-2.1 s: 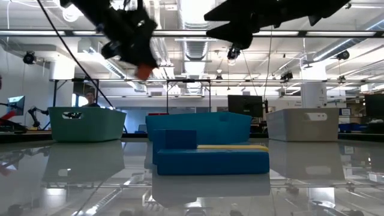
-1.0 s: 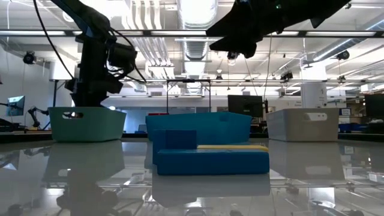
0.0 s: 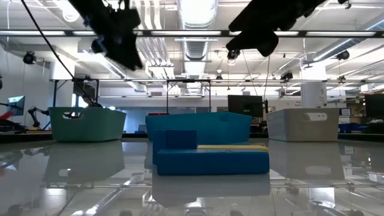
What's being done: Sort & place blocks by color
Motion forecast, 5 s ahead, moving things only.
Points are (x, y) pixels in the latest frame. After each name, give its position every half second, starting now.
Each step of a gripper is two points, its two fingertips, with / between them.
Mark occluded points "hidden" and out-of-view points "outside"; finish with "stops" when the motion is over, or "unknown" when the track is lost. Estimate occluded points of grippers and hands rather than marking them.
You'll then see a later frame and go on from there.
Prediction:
robot's left gripper: (134, 71)/(140, 69) (152, 40)/(157, 35) (159, 32)/(162, 28) (159, 36)/(163, 34) (159, 38)/(162, 36) stops
robot's right gripper: (229, 31)/(227, 48) (260, 91)/(252, 98) (265, 117)/(259, 119) (233, 126)/(234, 125) (234, 131)/(234, 128) (233, 131)/(234, 128) (231, 129)/(232, 128) (229, 130)/(230, 128) (222, 139)/(225, 137) (220, 144)/(221, 145) (210, 113)/(214, 114)

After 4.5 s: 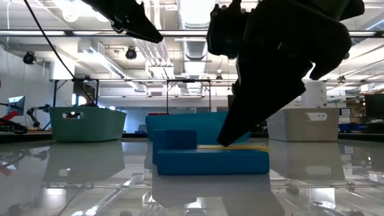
yellow block: (232, 152) (229, 151) (226, 150) (223, 148) (230, 96) (232, 74) hidden hidden hidden hidden hidden
robot's left gripper: (158, 40)/(161, 39) (158, 40)/(161, 39) (158, 40)/(162, 39) (159, 40)/(162, 39) (159, 40)/(162, 38) (159, 39)/(162, 38) (159, 39)/(162, 37) (161, 37)/(164, 35) (160, 38)/(164, 36) (154, 46)/(158, 39) (154, 75)/(160, 70)
robot's right gripper: (220, 144)/(221, 145) (210, 113)/(214, 114) (227, 158)/(232, 156) (221, 155)/(223, 153) (231, 99)/(234, 103) (226, 66)/(230, 70) (264, 95)/(269, 95) (296, 105)/(303, 106) (300, 113)/(312, 113) (277, 101)/(287, 103) (264, 85)/(270, 89)

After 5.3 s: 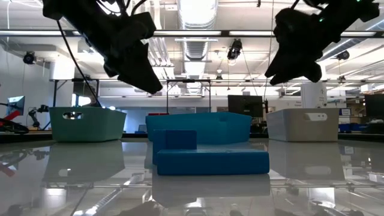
blue cube: (175, 148) (175, 148) (175, 148) (175, 148) (169, 148) (165, 149) (164, 149) (162, 147) (175, 136) (191, 123) (204, 112)
long blue block: (213, 162) (213, 162) (213, 162) (213, 162) (213, 162) (213, 162) (213, 162) (206, 161) stops
robot's left gripper: (155, 91)/(160, 88) (156, 93)/(160, 90) (155, 93)/(159, 91) (155, 90)/(158, 88) (155, 84)/(158, 81) (154, 60)/(157, 53) (154, 57)/(156, 50) (154, 56)/(157, 49) (156, 45)/(160, 42) (149, 40)/(155, 42) (149, 42)/(155, 44)
robot's right gripper: (266, 76)/(270, 83) (277, 73)/(280, 82) (255, 77)/(257, 85) (241, 84)/(237, 90) (192, 112)/(181, 110) (164, 130)/(159, 127) (166, 126)/(157, 128) (156, 142)/(153, 141) (166, 94)/(165, 98) (193, 71)/(197, 72) (199, 116)/(203, 115)

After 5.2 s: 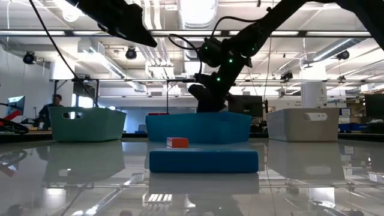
long blue block: (204, 161) (204, 161) (204, 161) (204, 161) (204, 161) (204, 161) (201, 160) (190, 159) (182, 157) (198, 94) (212, 85)
robot's left gripper: (149, 42)/(155, 44) (153, 52)/(159, 53) (157, 56)/(162, 53) (158, 63)/(164, 60) (159, 61)/(166, 58) (159, 60)/(165, 57) (159, 60)/(165, 57) (159, 60)/(165, 57) (160, 59)/(165, 56) (159, 52)/(165, 49) (153, 26)/(159, 27)
robot's right gripper: (198, 117)/(205, 117) (216, 85)/(222, 87) (241, 67)/(245, 74) (267, 94)/(271, 105) (247, 73)/(245, 87) (222, 121)/(217, 122) (227, 143)/(223, 142) (207, 156)/(207, 154) (209, 164)/(206, 161) (221, 99)/(218, 101) (226, 85)/(228, 85)

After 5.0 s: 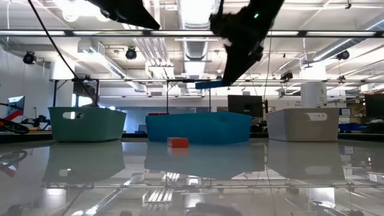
long blue block: (212, 85) (203, 113) hidden hidden hidden hidden hidden hidden hidden hidden hidden
robot's left gripper: (153, 26)/(159, 27) (146, 23)/(152, 26) (146, 25)/(152, 27) (147, 29)/(153, 31) (157, 41)/(165, 37) (160, 79)/(149, 77) (172, 105)/(162, 108) (178, 118)/(160, 125) (180, 122)/(157, 132) (179, 138)/(155, 147) (195, 128)/(173, 139)
robot's right gripper: (226, 85)/(228, 85) (209, 112)/(212, 113) (204, 111)/(211, 113) (204, 82)/(208, 86) (233, 65)/(234, 69) (250, 45)/(250, 52) (249, 45)/(249, 51) (248, 46)/(248, 51) (248, 47)/(249, 53) (249, 50)/(250, 56) (249, 51)/(250, 56)

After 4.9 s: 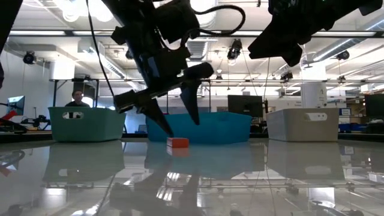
long red block: (178, 142) (179, 142) (173, 143) (170, 134) (169, 103) (143, 78) (110, 100) (105, 108) stops
robot's left gripper: (195, 126)/(173, 137) (191, 142)/(169, 151) (184, 145)/(170, 150) (182, 141)/(170, 144) (183, 102)/(173, 104) (158, 68)/(155, 70) (118, 100)/(118, 104) (115, 106)/(116, 110) stops
robot's right gripper: (249, 51)/(250, 56) (249, 51)/(250, 56) (249, 51)/(250, 56) (249, 52)/(250, 57) (252, 53)/(252, 58) (253, 52)/(253, 58) (254, 51)/(255, 57) (254, 51)/(254, 57) (253, 57)/(254, 63) (250, 67)/(251, 72) (250, 66)/(251, 71)

